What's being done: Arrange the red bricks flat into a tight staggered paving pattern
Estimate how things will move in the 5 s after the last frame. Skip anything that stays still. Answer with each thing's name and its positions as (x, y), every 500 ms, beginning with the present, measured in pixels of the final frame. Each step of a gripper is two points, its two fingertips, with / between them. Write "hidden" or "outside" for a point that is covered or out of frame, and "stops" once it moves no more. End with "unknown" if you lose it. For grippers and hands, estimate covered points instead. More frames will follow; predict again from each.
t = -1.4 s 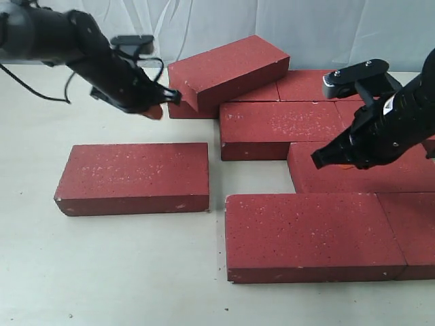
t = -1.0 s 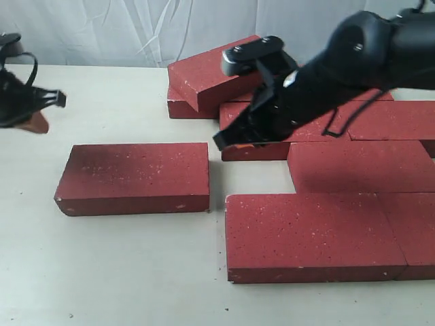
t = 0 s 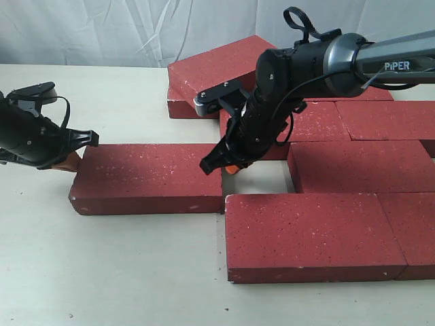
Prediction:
speckled red brick: (149, 178) (150, 177) (152, 177) (153, 177) (154, 177) (154, 177) (172, 178) (187, 177) (204, 177) (219, 177) (226, 177)
robot's left gripper: (82, 167)/(82, 167) (93, 164)/(93, 164) (88, 164)/(89, 164) (89, 165)/(89, 165) (89, 165)/(89, 165) (89, 165)/(90, 165) (106, 169)/(106, 169) (116, 166)/(116, 165) (135, 174)/(135, 174) (153, 179)/(153, 179) (159, 177)/(159, 177)
robot's right gripper: (229, 172)/(229, 172) (231, 171)/(231, 171) (216, 151)/(216, 151) (185, 213)/(185, 213) (197, 212)/(197, 212) (190, 194)/(190, 194) (264, 131)/(264, 131) (329, 146)/(329, 146) (347, 141)/(347, 141) (344, 138)/(344, 138) (342, 138)/(342, 138)

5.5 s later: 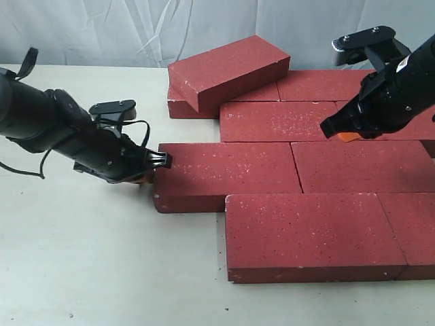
smooth red brick: (228, 73) (228, 73) (228, 73) (228, 73) (230, 72) (227, 66) (218, 80) (216, 84) (215, 85) (211, 74) (165, 75)
robot's left gripper: (145, 180)/(157, 180) (91, 143)/(91, 143) (136, 79)/(137, 79) (170, 84)/(170, 84) (179, 84)/(180, 84) (167, 72)/(167, 72) (137, 71)/(138, 71) (118, 98)/(118, 98) (147, 96)/(147, 96) (155, 94)/(155, 94) (101, 76)/(102, 76)
robot's right gripper: (342, 136)/(342, 136) (335, 126)/(335, 126) (299, 46)/(299, 46) (295, 59)/(295, 59) (288, 64)/(288, 64) (287, 63)/(287, 63) (274, 70)/(274, 70) (290, 56)/(290, 56) (275, 68)/(275, 68) (269, 71)/(269, 71) (232, 63)/(232, 63)

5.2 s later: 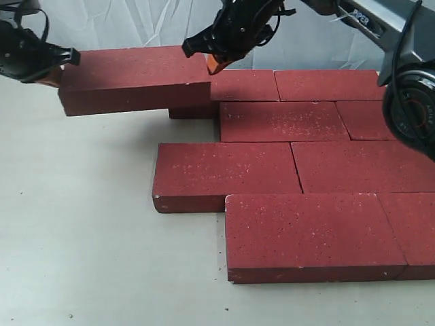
smooth red brick: (136, 80) (93, 98) (94, 113) (95, 119) (95, 126) (94, 127) (96, 127) (97, 127) (97, 128) stops
robot's left gripper: (70, 84)/(70, 84) (29, 94)/(30, 94) (38, 118)/(39, 118) (38, 114)/(38, 114) (14, 118)/(15, 118) (19, 125)/(19, 125) (35, 123)/(36, 123) (44, 121)/(44, 120) (44, 121)/(44, 121) (45, 121)/(46, 121) (50, 123)/(50, 123)
robot's right gripper: (204, 72)/(204, 72) (159, 103)/(159, 103) (156, 110)/(156, 110) (158, 120)/(158, 120) (164, 118)/(164, 118) (158, 94)/(158, 94) (170, 91)/(170, 91) (160, 115)/(160, 115) (157, 102)/(157, 102) (164, 121)/(164, 121) (172, 127)/(172, 127)

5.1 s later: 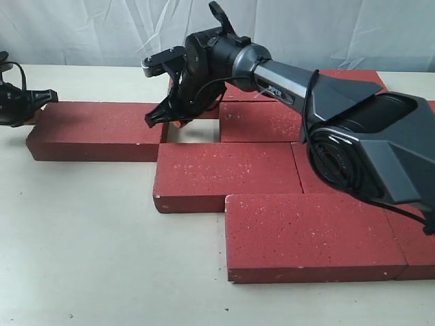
robot's left gripper: (51, 122)/(51, 122) (51, 122)/(51, 122) (51, 122)/(51, 122) (51, 121)/(51, 121) (51, 121)/(51, 121) (46, 118)/(46, 118) (42, 120)/(42, 120) (51, 120)/(51, 119) (55, 119)/(55, 119) stops
robot's right gripper: (174, 126)/(174, 126) (113, 139)/(113, 139) (133, 152)/(133, 152) (131, 152)/(131, 152) (137, 151)/(137, 151) (139, 149)/(139, 149) (130, 139)/(130, 139) (177, 108)/(177, 108) (168, 131)/(168, 131) (168, 141)/(168, 141) (178, 133)/(178, 133)

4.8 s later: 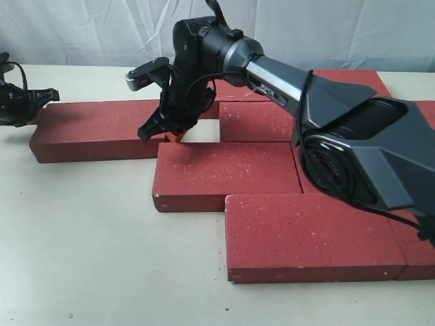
smooth red brick: (101, 130) (102, 131) (102, 132) (102, 132) (102, 132) (102, 132) (103, 132) (103, 131) (103, 131) (122, 130) (155, 128)
robot's left gripper: (55, 122)/(56, 122) (54, 122)/(55, 122) (14, 118)/(26, 111) (93, 63)/(94, 63) (148, 80)/(148, 80) (163, 97)/(163, 97) (166, 98)/(167, 98) (65, 57)/(66, 57) (27, 128)/(28, 128) (57, 127)/(57, 127) (101, 122)/(101, 122)
robot's right gripper: (167, 142)/(167, 142) (184, 122)/(184, 122) (184, 105)/(184, 105) (196, 83)/(196, 83) (292, 116)/(292, 116) (325, 135)/(325, 135) (323, 129)/(323, 129) (321, 129)/(321, 129) stops

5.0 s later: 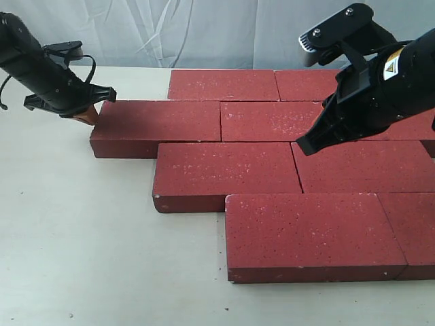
robot's left gripper: (102, 122)/(102, 122) (103, 122)/(103, 122) (91, 118)/(91, 118) (48, 81)/(48, 81) (9, 28)/(10, 28) outside outside stops
robot's right gripper: (318, 128)/(318, 128) (318, 128)/(318, 128) (317, 128)/(317, 128) (320, 109)/(320, 109) (410, 95)/(410, 95) outside outside outside outside outside outside

